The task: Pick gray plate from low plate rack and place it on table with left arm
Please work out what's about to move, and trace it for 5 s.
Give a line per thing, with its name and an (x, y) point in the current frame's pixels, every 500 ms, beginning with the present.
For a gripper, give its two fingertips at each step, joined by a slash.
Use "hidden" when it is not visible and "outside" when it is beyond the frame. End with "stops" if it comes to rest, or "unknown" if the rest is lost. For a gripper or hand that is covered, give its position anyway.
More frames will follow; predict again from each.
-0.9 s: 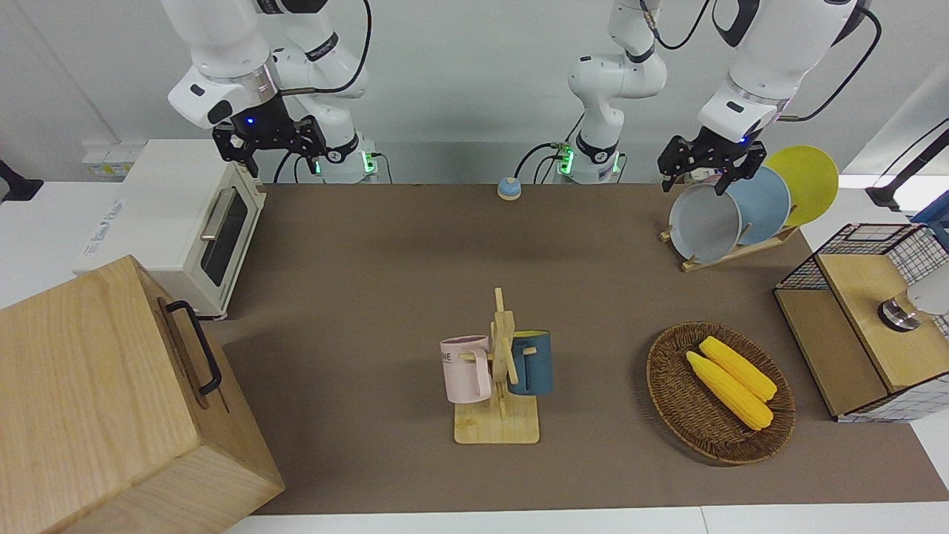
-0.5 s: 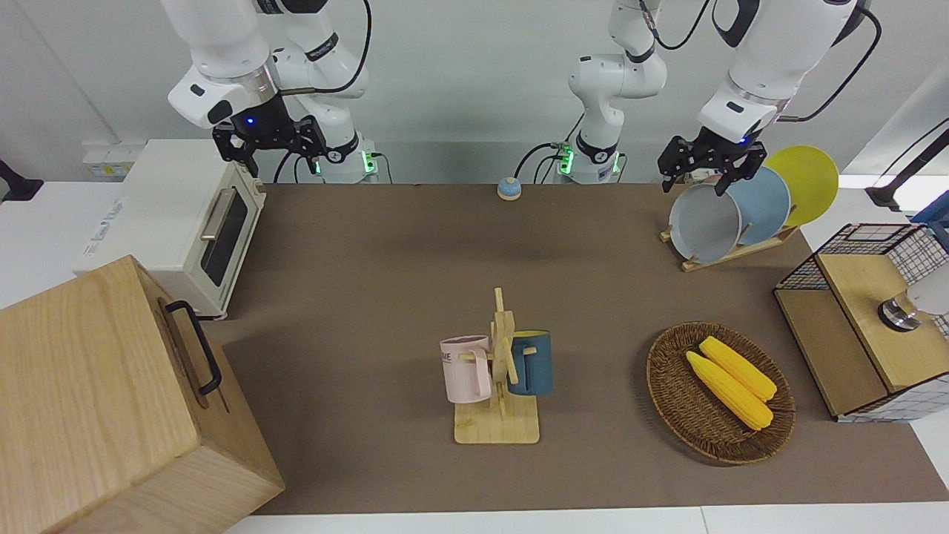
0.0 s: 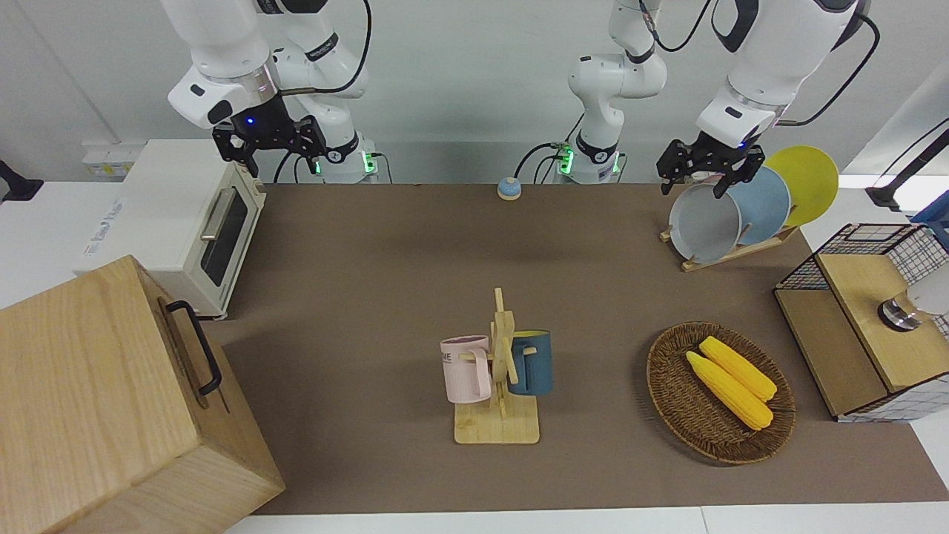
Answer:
gray plate: (704, 224) (704, 224) (704, 224) (704, 224) (704, 224) (704, 224) (704, 224) (704, 224) (704, 224) (710, 215) (717, 206)
right gripper: (664, 194)/(718, 197) (666, 186)/(718, 189) (674, 182)/(723, 182) (682, 178)/(729, 175) (691, 174)/(735, 168) (699, 186)/(742, 177) (700, 200)/(740, 191) (701, 205)/(738, 196) (710, 209)/(725, 202) (720, 200)/(731, 194) (730, 190)/(737, 186)

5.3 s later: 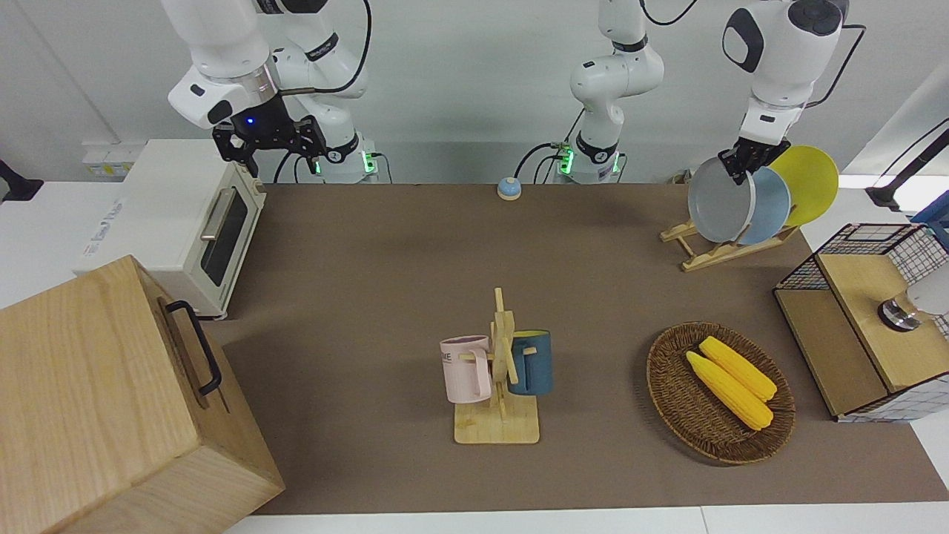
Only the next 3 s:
gray plate: (721, 200) (676, 205) (626, 210) (588, 219) (574, 231) (571, 236) (571, 246)
right gripper: (737, 184)/(741, 181) (695, 191)/(699, 190) (648, 200)/(651, 201) (610, 213)/(613, 215) (595, 225)/(598, 227) (590, 225)/(604, 231) (593, 224)/(618, 235)

